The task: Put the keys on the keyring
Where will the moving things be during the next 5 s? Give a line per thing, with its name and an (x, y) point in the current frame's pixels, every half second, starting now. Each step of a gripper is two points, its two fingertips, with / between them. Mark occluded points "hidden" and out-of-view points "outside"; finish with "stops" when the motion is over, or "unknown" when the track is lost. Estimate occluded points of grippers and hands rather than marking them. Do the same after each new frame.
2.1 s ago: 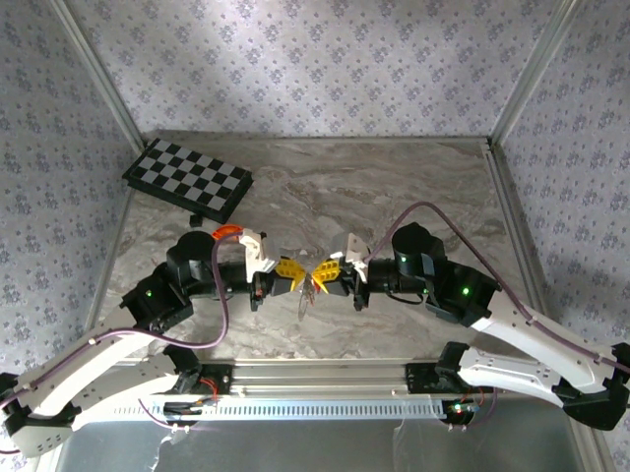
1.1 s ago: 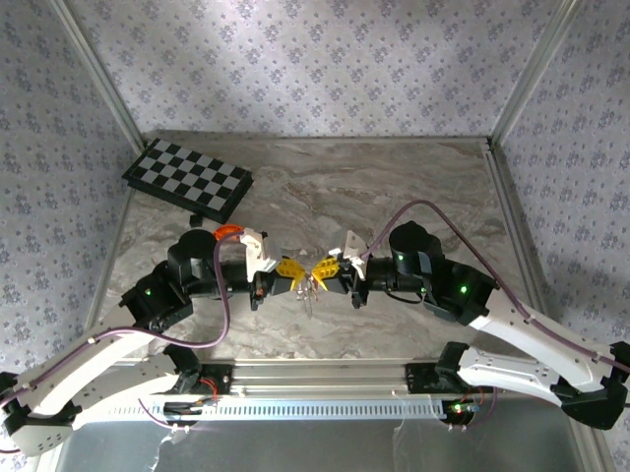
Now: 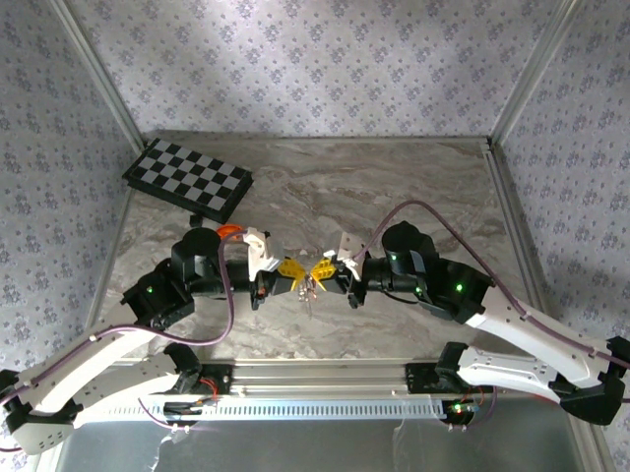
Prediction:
metal keyring holder: (307, 294) (307, 293) (307, 285) (308, 282) (309, 279) (310, 277) (312, 283) (314, 289) (315, 293) (318, 289) (320, 284)
key with red tag: (313, 287) (313, 288) (314, 281) (315, 278) (315, 276) (316, 275) (318, 281) (320, 288) (323, 293) (326, 290) (330, 288)
robot's left gripper: (304, 272)/(304, 272) (305, 268)/(305, 268) (306, 261)/(306, 261) (308, 257)/(308, 258) (306, 255)/(306, 255) (306, 253)/(307, 253) (311, 265)/(311, 265) (317, 271)/(317, 271) (318, 269)/(318, 269) (319, 269)/(319, 269) (309, 259)/(311, 270)
robot's right gripper: (312, 275)/(312, 274) (312, 274)/(312, 273) (314, 268)/(314, 267) (315, 267)/(317, 263) (315, 272)/(318, 263) (325, 277)/(327, 267) (334, 284)/(336, 269) (326, 279)/(327, 268) (324, 279)/(325, 269) (322, 275)/(322, 275) (326, 271)/(326, 270)

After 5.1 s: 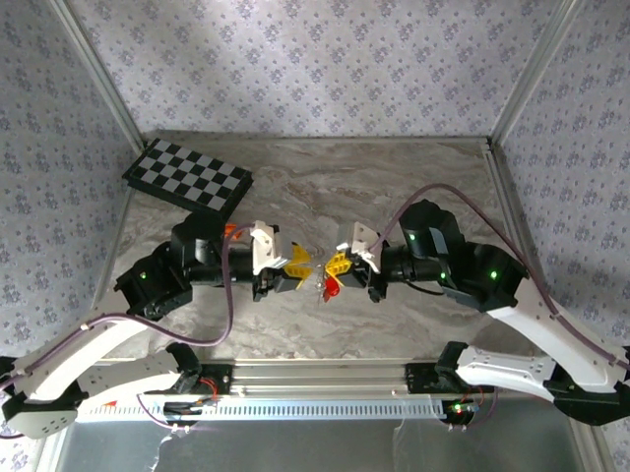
robot's left gripper: (309, 259)/(311, 270) (318, 262)/(319, 273) (321, 264)/(322, 273) (321, 272)/(321, 272) (325, 267)/(325, 267) (326, 265)/(326, 266) (315, 261)/(317, 273) (313, 261)/(316, 277) (314, 261)/(317, 278) (318, 266)/(320, 277) (321, 271)/(321, 274)

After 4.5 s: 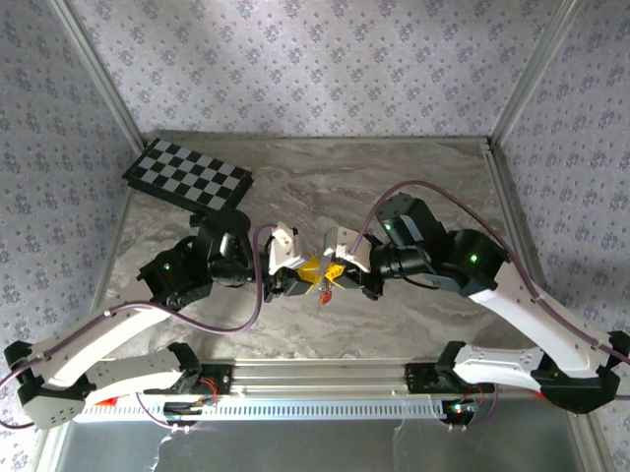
robot's right gripper: (328, 274)/(328, 274) (327, 276)/(327, 276) (327, 276)/(327, 276) (325, 274)/(325, 270) (326, 274)/(327, 266) (327, 270)/(327, 270) (329, 271)/(329, 271) (329, 273)/(329, 273) (333, 274)/(334, 267) (329, 272)/(331, 262) (329, 268)/(329, 268)

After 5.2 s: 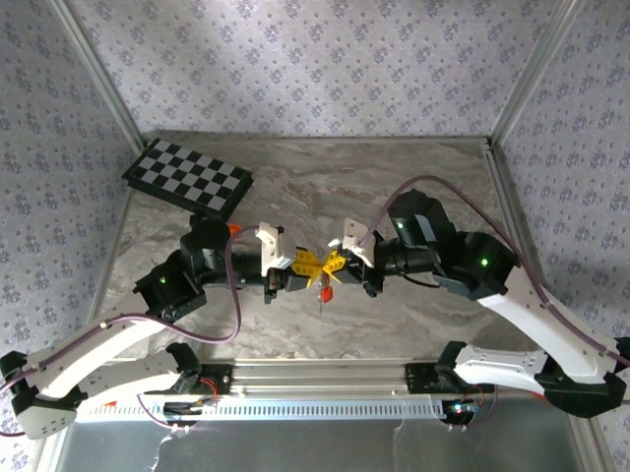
robot's left gripper: (321, 264)/(321, 269) (322, 268)/(322, 268) (322, 268)/(322, 268) (321, 264)/(321, 264) (322, 265)/(322, 265) (321, 255)/(322, 262) (322, 258)/(323, 266) (326, 263)/(327, 264) (329, 265)/(329, 265) (333, 261)/(333, 261) (327, 257)/(328, 266)
robot's right gripper: (325, 268)/(325, 267) (327, 270)/(327, 270) (328, 274)/(329, 267) (328, 271)/(330, 257) (328, 268)/(329, 261) (330, 265)/(330, 264) (331, 266)/(331, 265) (332, 267)/(332, 267) (334, 270)/(334, 263) (337, 265)/(337, 265) (332, 267)/(332, 266)

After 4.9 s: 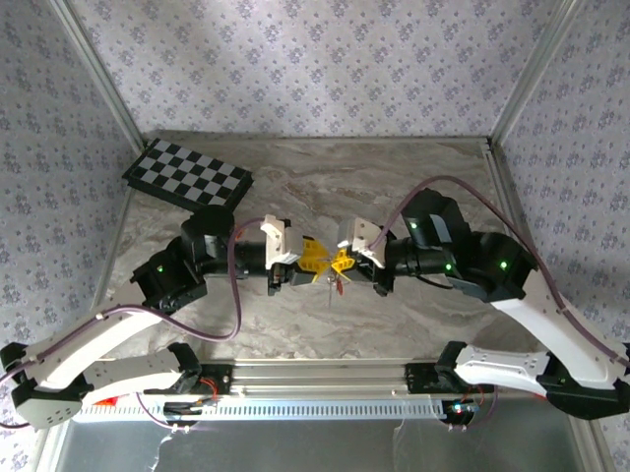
metal keyring holder: (331, 281) (329, 288) (328, 291) (328, 292) (327, 293) (328, 288) (329, 292) stops
robot's left gripper: (327, 254)/(328, 264) (328, 267)/(328, 267) (324, 265)/(324, 265) (329, 267)/(329, 267) (329, 265)/(329, 265) (325, 256)/(326, 263) (326, 255)/(328, 267) (318, 258)/(321, 271) (326, 266)/(327, 275) stops
robot's right gripper: (334, 264)/(334, 264) (332, 272)/(332, 272) (333, 276)/(334, 266) (332, 279)/(333, 263) (333, 269)/(333, 269) (333, 268)/(333, 268) (335, 273)/(335, 273) stops

